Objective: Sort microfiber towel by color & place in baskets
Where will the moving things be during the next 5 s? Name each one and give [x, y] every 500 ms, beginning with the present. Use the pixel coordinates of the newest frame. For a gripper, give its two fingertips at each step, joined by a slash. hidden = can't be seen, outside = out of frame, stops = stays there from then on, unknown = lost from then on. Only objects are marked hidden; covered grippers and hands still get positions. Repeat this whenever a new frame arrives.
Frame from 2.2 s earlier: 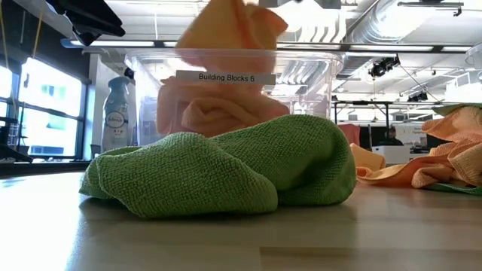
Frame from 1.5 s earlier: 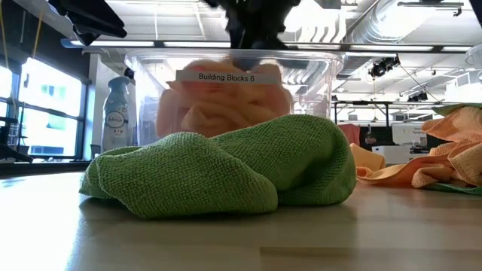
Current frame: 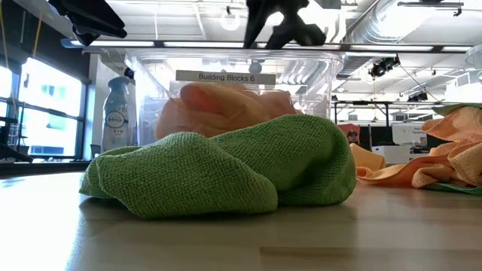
robot's left gripper: [126, 34]/[124, 27] [126, 34]/[124, 27] [126, 34]/[124, 27] [129, 32]/[128, 26] [173, 17]/[174, 10] [226, 1]/outside [235, 24]/[239, 19] [223, 71]/[224, 69] [228, 105]/[228, 104] [241, 128]/[243, 127] [247, 149]/[251, 148]
robot's right gripper: [248, 48]/[262, 59] [281, 54]/[290, 61] [311, 56]/[311, 56] [336, 25]/[336, 25] [382, 46]/[382, 46] [403, 56]/[403, 56] [385, 67]/[385, 67] [372, 71]/[372, 71] stops

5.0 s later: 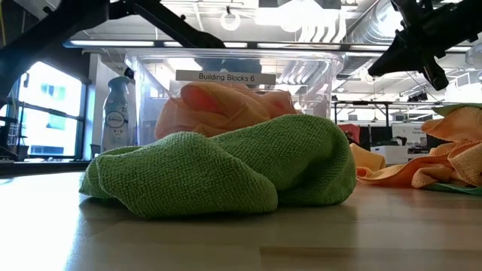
orange microfiber towel: hidden hidden hidden hidden hidden hidden [262, 89] [254, 32] [256, 14] [240, 41] [235, 65]
robot's left gripper: [247, 149]/[251, 148] [244, 162]/[247, 162] [248, 138]/[248, 138] [276, 125]/[278, 124] [269, 167]/[274, 167] [270, 150]/[270, 150] [263, 69]/[263, 69] outside outside outside [244, 52]/[244, 52]
robot's right gripper: [369, 72]/[369, 72] [370, 73]/[370, 73] [373, 79]/[373, 79] [375, 80]/[375, 80] [375, 80]/[375, 80] [375, 80]/[375, 80] [375, 80]/[376, 80] [377, 81]/[377, 81] [382, 81]/[382, 81] stops

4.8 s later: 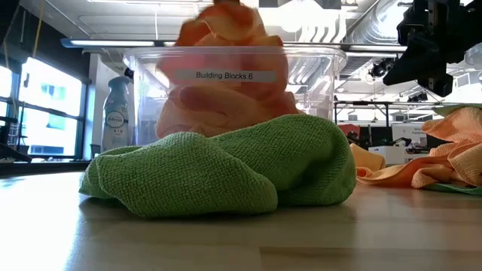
orange microfiber towel: [224, 108] [226, 111] [229, 123] [229, 123] [229, 121] [229, 117] [229, 113] stops
orange microfiber towel: [230, 57] [242, 77] [249, 107] [249, 107] [249, 105] [249, 99] [250, 94] stops
robot's left gripper: [235, 18]/[235, 18] [252, 101]/[252, 101] [263, 152]/[263, 152] [264, 156]/[268, 156] [260, 111]/[270, 108] [251, 46]/[258, 40] [225, 60]/[226, 59] [170, 47]/[170, 46] [148, 50]/[148, 50] stops
robot's right gripper: [384, 82]/[384, 82] [385, 82]/[385, 82] [388, 86]/[388, 86] [390, 87]/[390, 87] [391, 87]/[391, 87] [390, 86]/[390, 86] [363, 71]/[363, 71] [366, 92]/[366, 92] [355, 120]/[367, 120] [350, 155]/[369, 152] [349, 178]/[356, 176]

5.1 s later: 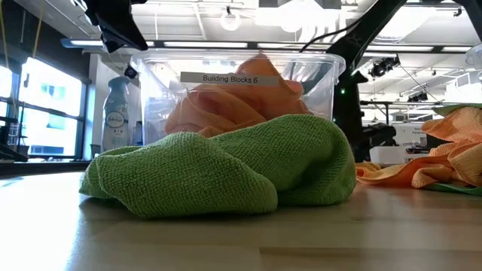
orange microfiber towel: [229, 112] [229, 112] [229, 112] [229, 112] [229, 112] [229, 114] [230, 123] [230, 134] [230, 134] [231, 126] [231, 123]
orange microfiber towel: [250, 93] [250, 93] [250, 93] [250, 93] [250, 93] [250, 97] [249, 109] [246, 120] [246, 120] [247, 110] [247, 106]
orange microfiber towel: [350, 169] [352, 147] [354, 104] [306, 45] [242, 24] [224, 54] [230, 87] [224, 104] [226, 104] [227, 84] [232, 78]
robot's left gripper: [147, 48]/[147, 48] [153, 43]/[153, 43] [152, 44]/[152, 44] [141, 43]/[141, 43] [138, 37]/[138, 37] stops
robot's right gripper: [352, 176]/[353, 175] [356, 127]/[356, 127] [357, 68]/[357, 68] outside outside [243, 40]/[243, 40] [226, 101]/[226, 101] [214, 132]/[214, 132] [214, 133]/[215, 133] [208, 88]/[220, 93] [245, 51]/[257, 56]

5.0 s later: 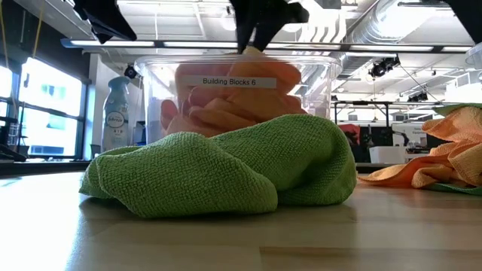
green microfiber towel: [223, 168] [223, 168] [223, 168] [223, 168] [223, 168] [223, 168] [223, 168] [225, 169] [226, 171] [230, 173] [242, 166]
robot's left gripper: [136, 39]/[136, 39] [136, 38]/[136, 38] [136, 38]/[136, 38] [137, 38]/[137, 38] [145, 35]/[145, 35] [168, 16]/[168, 16] outside [177, 27]/[177, 27] [193, 141]/[193, 141] [210, 164]/[221, 162] [199, 245]/[212, 251]
robot's right gripper: [245, 51]/[257, 56] [267, 42]/[269, 43] [278, 51]/[278, 51] [338, 45]/[338, 45] [381, 52]/[381, 52] [386, 55]/[386, 55] [408, 63]/[408, 63] [425, 63]/[425, 63] [439, 60]/[439, 60] [434, 62]/[434, 62] [434, 61]/[434, 61]

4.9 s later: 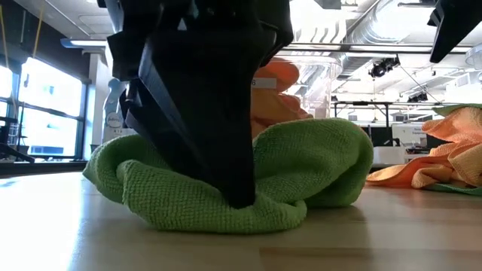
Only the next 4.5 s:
green microfiber towel: [233, 177] [277, 120] [332, 45] [378, 11] [371, 17] [356, 23] [417, 28] hidden hidden hidden
robot's left gripper: [202, 238]/[221, 246] [235, 121]/[236, 121] outside outside outside outside outside outside outside outside
robot's right gripper: [434, 62]/[434, 62] [429, 59]/[429, 59] [433, 36]/[433, 36] outside outside outside outside outside outside outside

